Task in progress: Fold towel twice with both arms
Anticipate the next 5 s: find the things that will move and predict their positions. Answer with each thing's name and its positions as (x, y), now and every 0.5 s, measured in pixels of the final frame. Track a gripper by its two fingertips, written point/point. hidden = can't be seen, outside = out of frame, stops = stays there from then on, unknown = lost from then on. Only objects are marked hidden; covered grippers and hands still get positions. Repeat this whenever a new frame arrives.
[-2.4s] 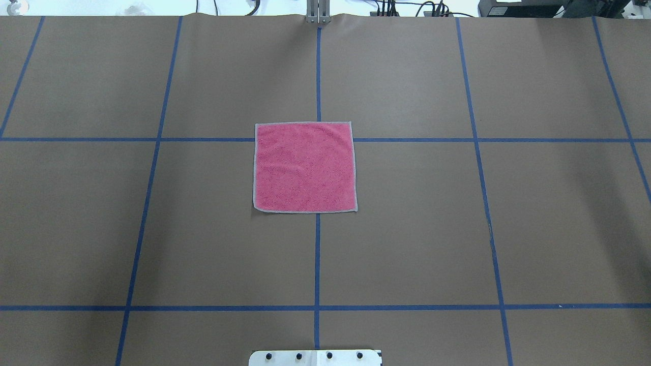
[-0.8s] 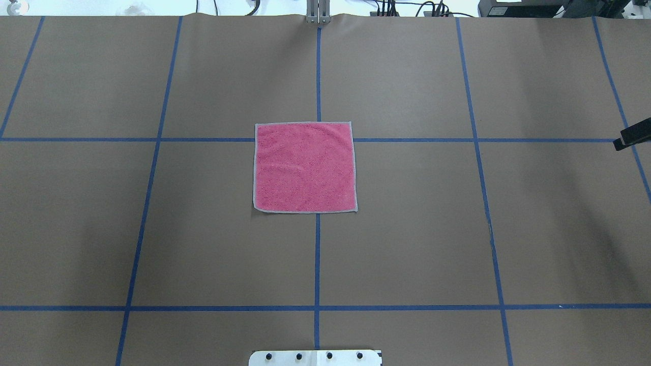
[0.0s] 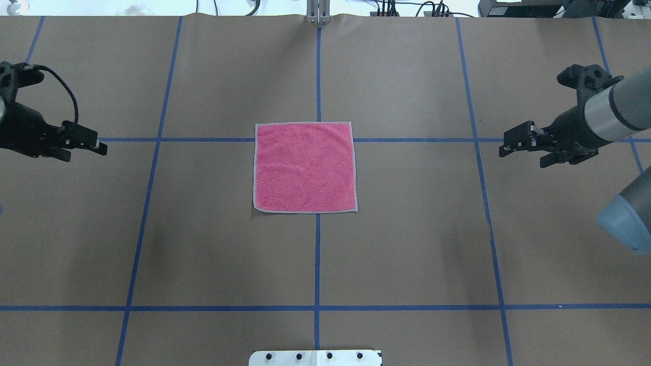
robot's left gripper: (74, 158)/(108, 152) (150, 169)/(183, 154) (209, 193)/(241, 173) (240, 201)/(266, 181) (249, 204)/(264, 193) (252, 207)/(265, 198) (259, 208)/(262, 206) stops
robot's right gripper: (501, 154)/(539, 163) (431, 163)/(468, 180) (396, 171)/(432, 191) (392, 173)/(427, 193) (391, 174)/(427, 194) (391, 175)/(427, 195) (391, 177)/(426, 196) (387, 184)/(422, 203) (363, 187)/(394, 208) (349, 194)/(374, 212) (349, 200)/(369, 215)

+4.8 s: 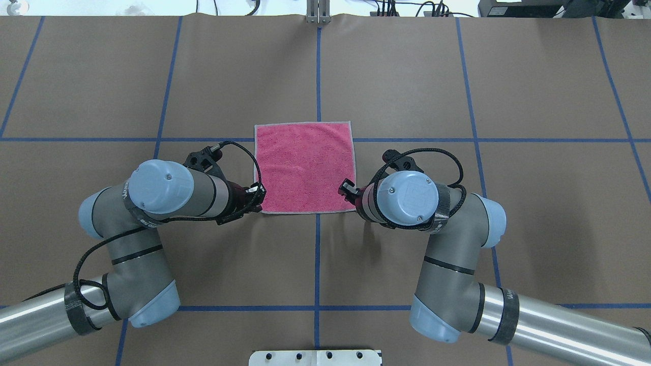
pink and grey towel: (305, 168) (305, 168) (305, 168) (305, 168) (305, 168) (305, 168) (305, 168) (310, 174) (315, 180) (319, 184) (320, 177)
robot's left gripper: (261, 209)/(261, 209) (260, 209)/(260, 209) (260, 209)/(260, 209) (259, 209)/(259, 209) (259, 209)/(259, 209) (259, 209)/(259, 209) (260, 209)/(260, 209) (261, 209)/(261, 209) (268, 212)/(268, 212) (269, 205)/(269, 205) (268, 194)/(268, 194)
robot's right gripper: (349, 198)/(370, 214) (352, 204)/(364, 213) (351, 203)/(366, 214) (352, 203)/(367, 214) (346, 202)/(361, 212) (347, 202)/(360, 211) (356, 206)/(356, 207) (356, 205)/(356, 205) (362, 207)/(362, 207) (364, 214)/(364, 214) (371, 204)/(372, 204)

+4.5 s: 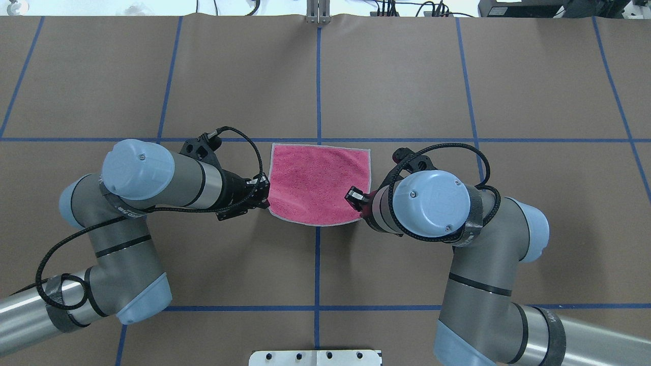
pink and grey towel: (319, 184) (320, 177) (321, 171) (321, 169) (322, 168) (322, 168) (322, 167) (322, 167) (321, 165) stops
robot's left gripper: (268, 204)/(268, 204) (269, 193)/(269, 193) (277, 174)/(277, 174) (279, 161)/(279, 161) (278, 158)/(278, 158) (280, 156)/(280, 156) (281, 154)/(281, 154) (279, 152)/(279, 152) (277, 147)/(277, 147) (263, 136)/(281, 122) (262, 136)/(285, 118)
robot's right gripper: (364, 214)/(365, 214) (372, 203)/(372, 203) (378, 190)/(378, 190) (379, 181)/(380, 181) (376, 170)/(377, 170) (373, 164)/(374, 164) (374, 160)/(374, 160) (371, 158)/(372, 158) (370, 152)/(375, 155) (365, 135)/(393, 152) (363, 135)/(396, 152)

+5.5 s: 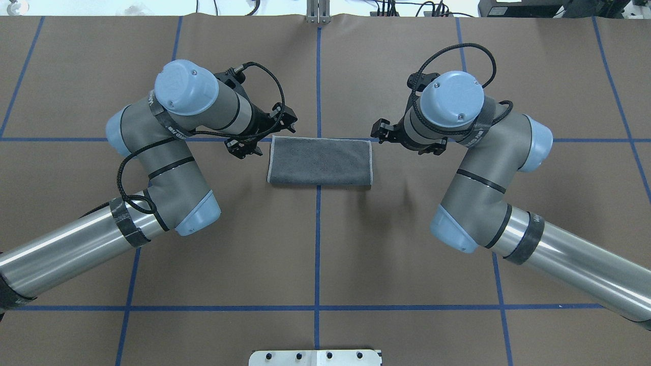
robot's left gripper: (263, 152)/(294, 132) (260, 170)/(288, 152) (263, 181)/(286, 167) (268, 185)/(281, 177) (268, 186)/(278, 180) (267, 187)/(276, 181) (269, 187)/(276, 183) (269, 188)/(278, 183) (270, 188)/(279, 183) stops
robot's right gripper: (382, 141)/(418, 151) (423, 134)/(460, 135) (461, 125)/(498, 121) stops

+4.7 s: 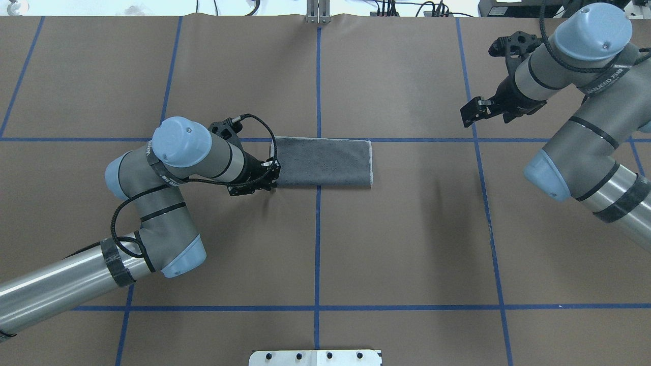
pink and grey towel: (320, 162) (321, 162) (318, 163) (293, 172) (289, 173) (295, 175) (309, 176) (318, 171) (323, 168) (326, 162) (327, 157)
robot's left gripper: (272, 188)/(277, 185) (276, 186)/(276, 185) (271, 183)/(272, 183) (243, 190)/(243, 189) (241, 184)/(241, 184) (267, 189)/(268, 189) (303, 184)/(303, 183) (329, 175)/(329, 175) (345, 165)/(346, 165) (343, 149)/(344, 149) (343, 138)/(344, 138)
robot's right gripper: (466, 124)/(503, 120) (466, 124)/(503, 120) (470, 127)/(507, 123) (508, 134)/(544, 126) (559, 135)/(595, 123) stops

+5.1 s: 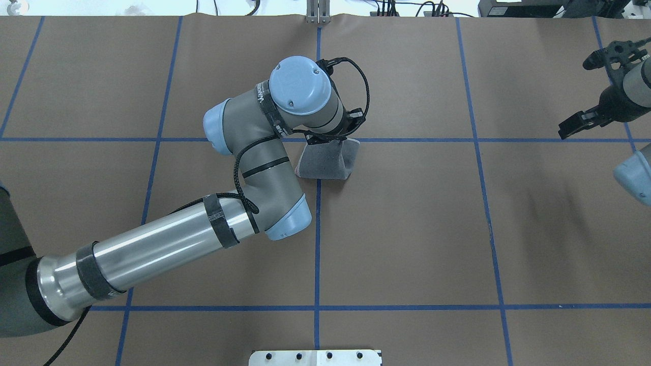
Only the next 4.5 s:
pink and grey towel: (328, 156) (328, 147) (327, 143) (328, 152) stops
robot's left gripper: (345, 137)/(345, 137) (343, 121)/(343, 120) (332, 111)/(332, 111) (340, 130)/(340, 130) (350, 138)/(350, 138) (348, 140)/(350, 140) (354, 136)/(366, 130) (350, 138)/(385, 122) (307, 140)/(348, 134) (191, 134)/(236, 140)
robot's right gripper: (563, 135)/(599, 123) (563, 135)/(599, 124) (563, 135)/(599, 123) (563, 135)/(599, 123) (563, 135)/(599, 123) (562, 135)/(599, 123) (561, 134)/(598, 122) (564, 135)/(600, 123) (596, 132)/(634, 120) outside

